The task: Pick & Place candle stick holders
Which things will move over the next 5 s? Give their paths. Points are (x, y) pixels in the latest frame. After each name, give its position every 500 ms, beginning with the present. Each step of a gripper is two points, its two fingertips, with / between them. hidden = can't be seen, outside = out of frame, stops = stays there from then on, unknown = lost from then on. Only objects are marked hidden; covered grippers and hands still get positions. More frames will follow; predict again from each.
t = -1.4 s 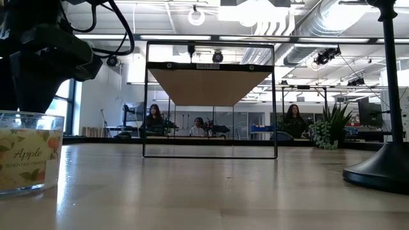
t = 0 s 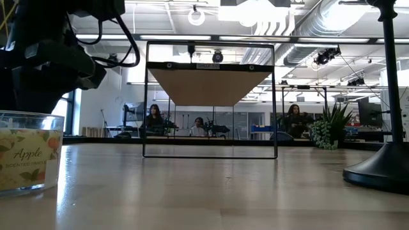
pale green candle in glass holder: (15, 142) (16, 125) (18, 109) (20, 85) (40, 26) hidden hidden hidden hidden hidden hidden
robot's left gripper: (5, 135)/(29, 138) (9, 138)/(24, 141) outside/(1, 139) (5, 85)/(12, 82) outside outside outside outside stops

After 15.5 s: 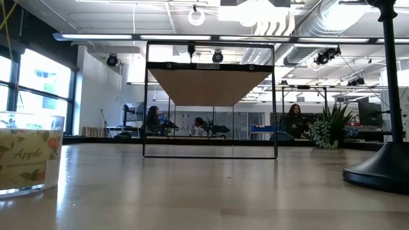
pale green candle in glass holder: hidden hidden hidden hidden (292, 27) (261, 43) hidden hidden hidden hidden hidden
robot's right gripper: outside outside outside outside/(323, 14) (283, 31)/(285, 44) (251, 51)/(253, 61) (242, 78)/(243, 86) (223, 81)/(224, 88) (226, 84)/(227, 93) stops

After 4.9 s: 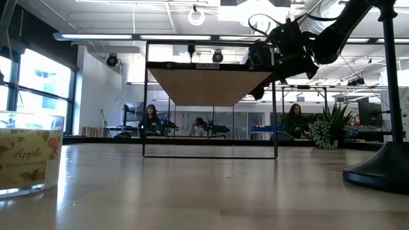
robot's right gripper: (227, 84)/(228, 93) (228, 83)/(227, 93) (230, 72)/(231, 80) (241, 32)/(244, 42) outside/(283, 13) outside outside outside/(396, 13) outside/(374, 13) outside outside/(354, 4)

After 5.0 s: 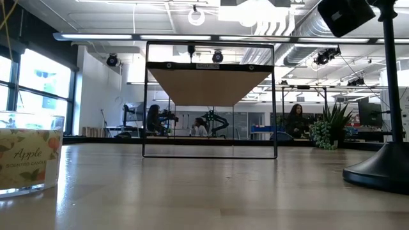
tall black candlestick holder: (391, 102) (391, 102) (391, 102) (391, 102) (391, 102) (391, 102) (404, 82) (358, 37) (326, 19) (314, 8) (308, 1)
robot's right gripper: outside/(354, 4) outside/(364, 18) outside/(361, 19) outside/(351, 11) outside/(345, 19) outside/(365, 4) outside outside outside outside outside

